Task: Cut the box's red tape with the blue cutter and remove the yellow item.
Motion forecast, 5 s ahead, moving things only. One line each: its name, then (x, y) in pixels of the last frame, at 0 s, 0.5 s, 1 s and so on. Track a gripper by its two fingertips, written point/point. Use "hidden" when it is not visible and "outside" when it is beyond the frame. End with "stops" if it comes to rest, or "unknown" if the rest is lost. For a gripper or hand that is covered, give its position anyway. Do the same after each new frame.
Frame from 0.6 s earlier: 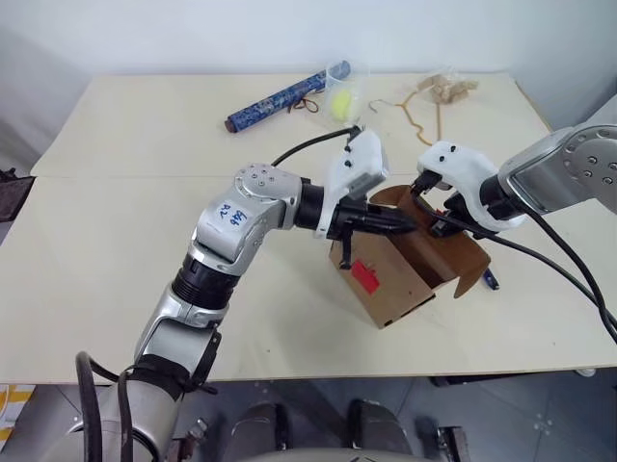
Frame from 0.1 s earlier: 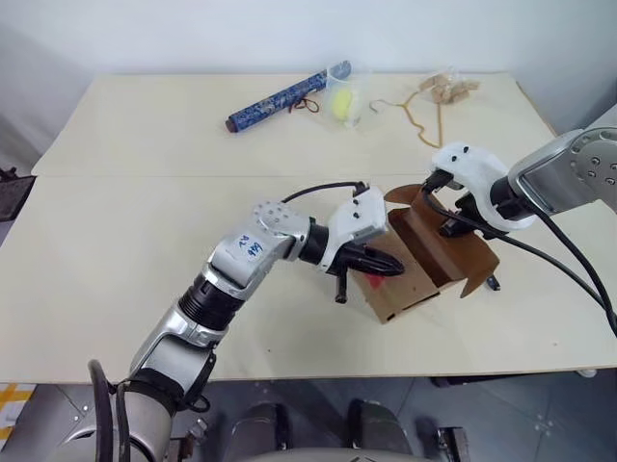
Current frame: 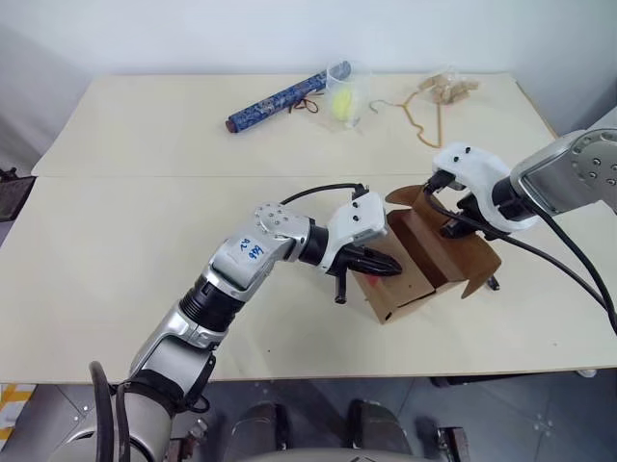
brown cardboard box with red tape: (424, 252) (421, 257) (417, 261) (412, 257) (408, 254) (409, 254) (415, 254) (431, 252) (438, 251) (433, 252) (427, 253)
yellow plush toy: hidden hidden (373, 281) (367, 278) (361, 277) (361, 277) (366, 276) (381, 269) (384, 249) (319, 251) (253, 252)
left gripper: (400, 266)/(402, 271) (372, 269)/(374, 274) (344, 273)/(346, 278) (296, 265)/(303, 278) (226, 257)/(242, 284) (215, 244)/(232, 281) (329, 227)/(333, 271) (364, 240)/(368, 267) (373, 234)/(379, 248) (292, 230)/(305, 250) (210, 226)/(230, 253)
right gripper: (440, 229)/(443, 236) (448, 238)/(451, 244) (456, 247)/(459, 252) (477, 219)/(474, 236) (510, 176)/(498, 212) (488, 194)/(488, 259) (488, 223)/(488, 291) (496, 233)/(493, 299) (494, 237)/(487, 302) (454, 234)/(449, 299) (413, 232)/(410, 296)

